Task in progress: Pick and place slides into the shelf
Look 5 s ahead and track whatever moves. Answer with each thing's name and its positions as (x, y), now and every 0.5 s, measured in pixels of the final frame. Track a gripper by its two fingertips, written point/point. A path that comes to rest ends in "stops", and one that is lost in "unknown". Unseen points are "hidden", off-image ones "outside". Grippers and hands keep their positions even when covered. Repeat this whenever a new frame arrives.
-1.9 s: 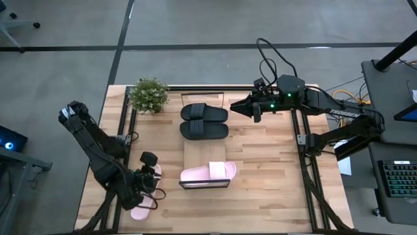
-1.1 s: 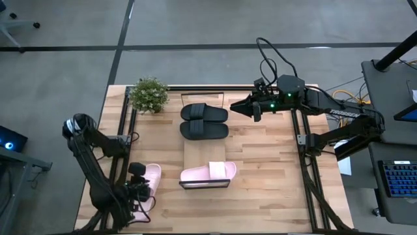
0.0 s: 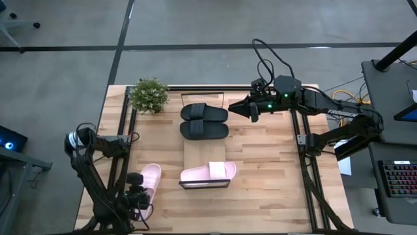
pink slide sandal: (147, 192) (147, 187) (148, 186) (148, 185) stops
robot's left gripper: (146, 189)/(146, 192) (145, 184)/(145, 186) (147, 182)/(147, 184) (148, 181)/(148, 181) (149, 175)/(149, 175) (149, 178)/(149, 178) (148, 180)/(148, 180) (146, 179)/(146, 181) (146, 175)/(146, 180) (146, 172)/(146, 178) (148, 168)/(148, 172)

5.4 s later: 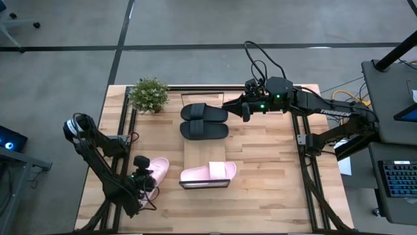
pink slide sandal: (152, 183) (150, 180) (153, 170) (162, 161) (171, 151) (180, 146) (187, 140) (191, 138) (193, 137) (196, 138) (197, 139)
robot's left gripper: (152, 173)/(152, 173) (151, 168)/(151, 168) (155, 159)/(155, 159) (161, 140)/(161, 140) (173, 140)/(173, 140) (183, 138)/(183, 138) (191, 129)/(191, 129) (193, 128)/(193, 128) (195, 125)/(195, 126) (201, 128)/(201, 129) (202, 127)/(202, 127)
robot's right gripper: (222, 107)/(224, 105) (222, 107)/(224, 105) (223, 108)/(224, 107) (223, 108)/(224, 108) (224, 106)/(224, 106) (222, 115)/(222, 115) (223, 122)/(223, 122) (224, 126)/(225, 126) stops

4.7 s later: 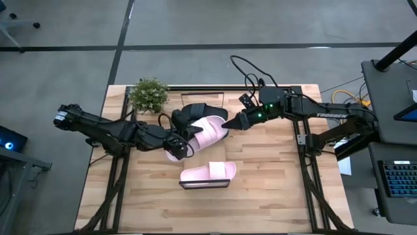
pink slide sandal: (197, 139) (197, 138) (197, 137) (197, 136) (197, 134) (197, 130) (197, 122) (197, 120) (199, 120) (201, 124) (201, 129)
robot's left gripper: (201, 129)/(201, 129) (202, 127)/(202, 127) (202, 127)/(202, 127) (201, 125)/(201, 126) (200, 123)/(200, 123) (198, 116)/(198, 120) (185, 104)/(187, 109) (173, 99)/(176, 104) (166, 95)/(169, 99) (157, 94)/(161, 99) (159, 95)/(163, 100)
robot's right gripper: (222, 126)/(224, 125) (222, 126)/(224, 124) (222, 123)/(222, 123) (221, 121)/(222, 121) (222, 119)/(222, 119) (222, 117)/(222, 117) (222, 111)/(222, 111) (223, 108)/(223, 108) (224, 112)/(225, 112) (226, 121)/(227, 121) (228, 125)/(228, 125)

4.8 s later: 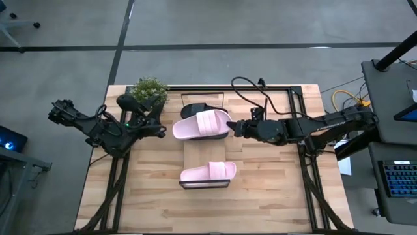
pink slide sandal: (202, 125) (201, 134) (201, 140) (203, 144) (203, 149) (201, 153) (202, 152) (204, 152) (204, 153) (203, 154) (202, 156)
robot's right gripper: (228, 122)/(228, 122) (224, 131)/(225, 131) (224, 137)/(224, 137) (226, 140)/(227, 140) (226, 142)/(226, 142) (219, 150)/(220, 150) (225, 148)/(225, 148) (229, 150)/(229, 150) (228, 149)/(229, 149) (230, 151)/(230, 151) (227, 155)/(227, 155)

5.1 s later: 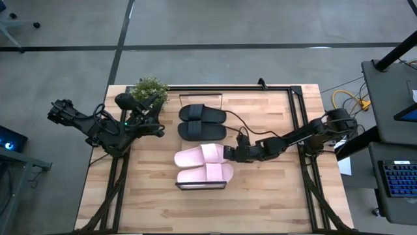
robot's left gripper: (158, 95)/(161, 99) (158, 95)/(161, 99) (158, 95)/(161, 99) (158, 95)/(161, 99) (158, 95)/(161, 99) (157, 96)/(161, 101) (143, 87)/(148, 92) (142, 86)/(147, 91) (155, 119)/(155, 122) (147, 121)/(147, 122) (146, 125)/(146, 125)
robot's right gripper: (225, 156)/(225, 156) (225, 156)/(225, 156) (224, 156)/(227, 156) (225, 155)/(230, 156) (226, 154)/(230, 155) (233, 144)/(238, 144) (241, 132)/(244, 131) (252, 115)/(254, 113) (260, 109)/(260, 107) (266, 109)/(266, 108) (273, 107)/(273, 107)

